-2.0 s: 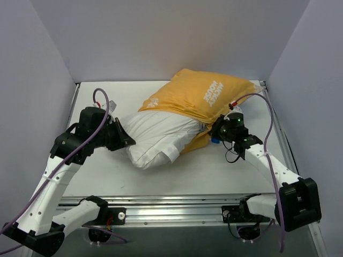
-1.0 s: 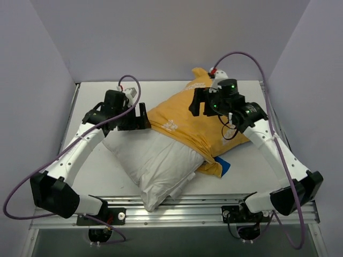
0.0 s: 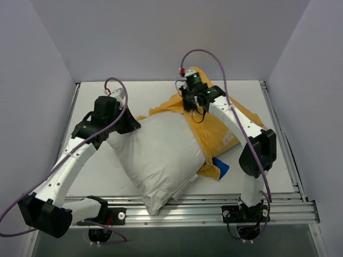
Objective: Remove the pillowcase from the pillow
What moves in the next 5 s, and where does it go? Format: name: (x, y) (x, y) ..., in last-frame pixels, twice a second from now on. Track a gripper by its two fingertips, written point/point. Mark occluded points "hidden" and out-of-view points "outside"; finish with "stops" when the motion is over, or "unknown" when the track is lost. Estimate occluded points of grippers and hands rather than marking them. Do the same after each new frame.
white pillow: (179, 140) (173, 141) (167, 139) (166, 139) (165, 140) (161, 143) (153, 151) (153, 156) (154, 158) (153, 158) (153, 150)
yellow and blue pillowcase: (211, 120) (213, 123) (206, 126) (204, 125) (202, 125) (197, 123) (191, 121) (191, 119) (191, 118) (190, 119) (214, 114)
robot's left gripper: (138, 125)/(138, 125) (124, 134)/(124, 134) (113, 111)/(133, 109) (158, 126)/(176, 135) (167, 139)/(173, 142) (155, 126)/(155, 126) (142, 138)/(145, 139) (126, 120)/(143, 119) (138, 127)/(150, 126) (143, 127)/(143, 127) (137, 121)/(137, 121)
robot's right gripper: (184, 105)/(184, 105) (201, 101)/(201, 101) (191, 90)/(204, 91) (208, 112)/(225, 111) (183, 147)/(198, 144) (201, 130)/(201, 130) (216, 125)/(219, 127) (211, 103)/(226, 104) (158, 106)/(170, 96) (164, 109)/(164, 109) (217, 91)/(217, 91)

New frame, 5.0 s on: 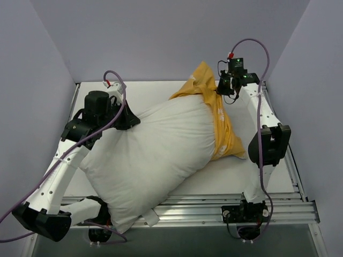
white pillow: (153, 150) (156, 147) (150, 144) (148, 143) (146, 143) (139, 140) (124, 140) (121, 114) (127, 116) (123, 131) (123, 130)
yellow and blue pillowcase: (214, 114) (223, 120) (216, 119) (214, 118) (209, 114) (205, 115) (215, 108) (242, 90) (221, 103) (192, 140) (191, 141)
robot's left gripper: (137, 121)/(137, 121) (130, 122)/(130, 122) (127, 112)/(146, 113) (170, 134)/(185, 149) (179, 143)/(180, 144) (165, 128)/(165, 128) (118, 120)/(119, 120) (105, 98)/(106, 98) (131, 93)/(131, 93) (136, 109)/(151, 107) (98, 84)/(122, 80)
robot's right gripper: (217, 91)/(217, 91) (234, 92)/(234, 92) (225, 94)/(235, 98) (220, 122)/(233, 127) (199, 138)/(212, 141) (208, 129)/(208, 129) (239, 101)/(239, 101) (256, 57)/(256, 57) (187, 106)/(187, 106) (166, 162)/(176, 157) (219, 98)/(241, 101)

